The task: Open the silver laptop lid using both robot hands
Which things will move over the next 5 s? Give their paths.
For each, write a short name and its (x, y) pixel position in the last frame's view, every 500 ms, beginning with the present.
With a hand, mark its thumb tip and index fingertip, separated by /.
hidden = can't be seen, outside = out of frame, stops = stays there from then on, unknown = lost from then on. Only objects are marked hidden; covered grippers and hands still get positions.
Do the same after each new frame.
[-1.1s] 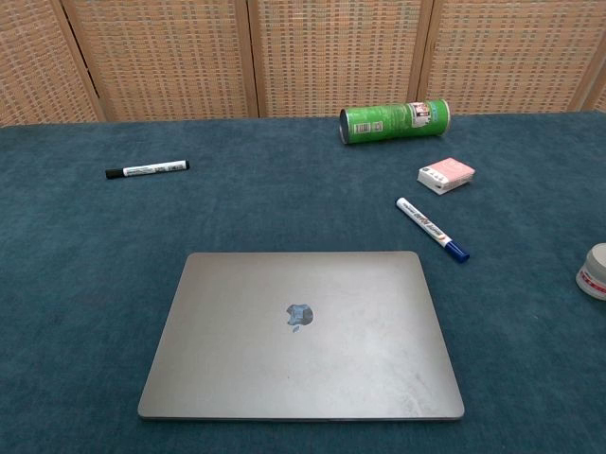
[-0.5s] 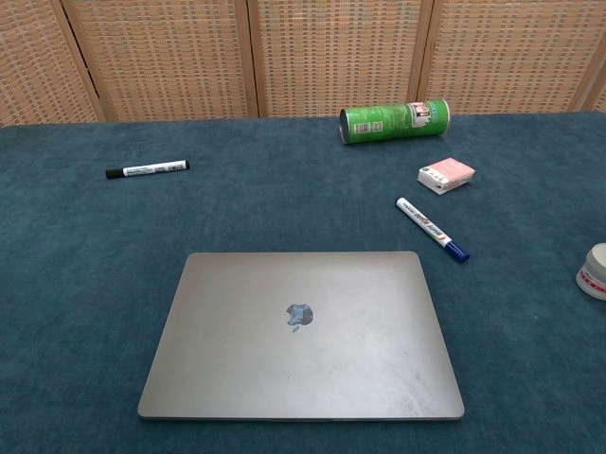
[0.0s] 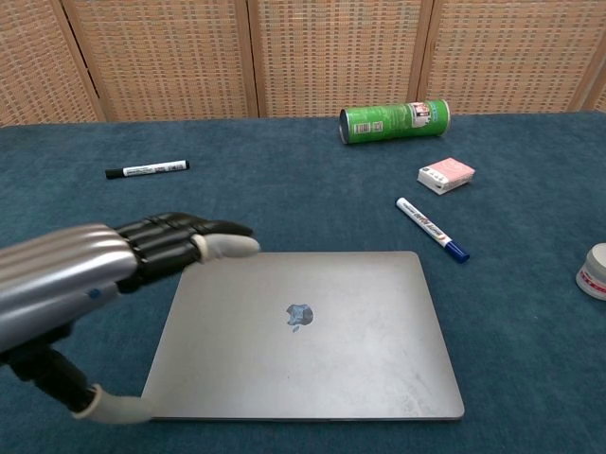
silver laptop: (301, 333) (301, 333) (301, 333) (302, 330) (307, 319) (310, 296) (310, 264) (309, 253) stops
left robot hand: (150, 410)/(257, 247) (250, 434)/(365, 309) (290, 434)/(401, 323) (297, 425)/(403, 319) (304, 404)/(401, 309) (307, 354)/(392, 271) (301, 282)/(369, 201) (303, 240)/(360, 153) (303, 232)/(360, 145) (298, 227)/(353, 140) (298, 224)/(354, 137)
right robot hand: outside outside outside outside outside outside outside outside (556, 273)/(503, 297) (499, 276)/(418, 255) (471, 300)/(399, 282)

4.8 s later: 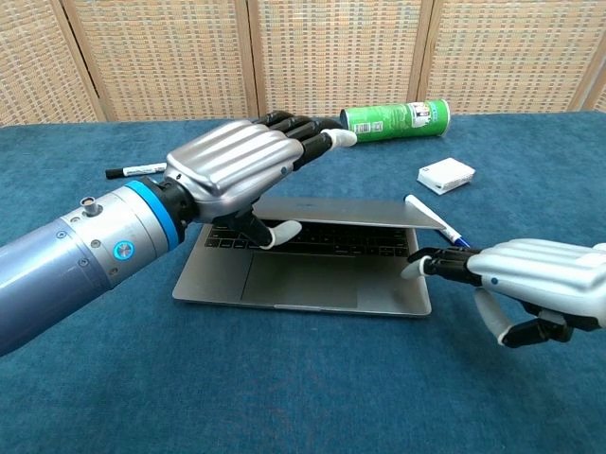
silver laptop: (305, 253) (305, 253) (305, 250) (307, 222) (308, 205) (309, 193) (310, 187) stops
left robot hand: (298, 225)/(354, 138) (298, 223)/(353, 135) (294, 201)/(347, 112) (275, 150)/(321, 64) (259, 131)/(300, 30) (259, 113)/(299, 10) (263, 93)/(298, 5) (257, 83)/(288, 9) (249, 81)/(276, 9) (239, 64)/(260, 1) (147, 24)/(172, 0)
right robot hand: (479, 293)/(403, 275) (459, 311)/(392, 293) (455, 313)/(393, 302) (458, 313)/(398, 305) (459, 311)/(399, 305) (463, 304)/(404, 302) (466, 300)/(408, 299) (468, 300)/(410, 300) (471, 301)/(413, 302) (474, 260)/(411, 259) (577, 163)/(502, 152)

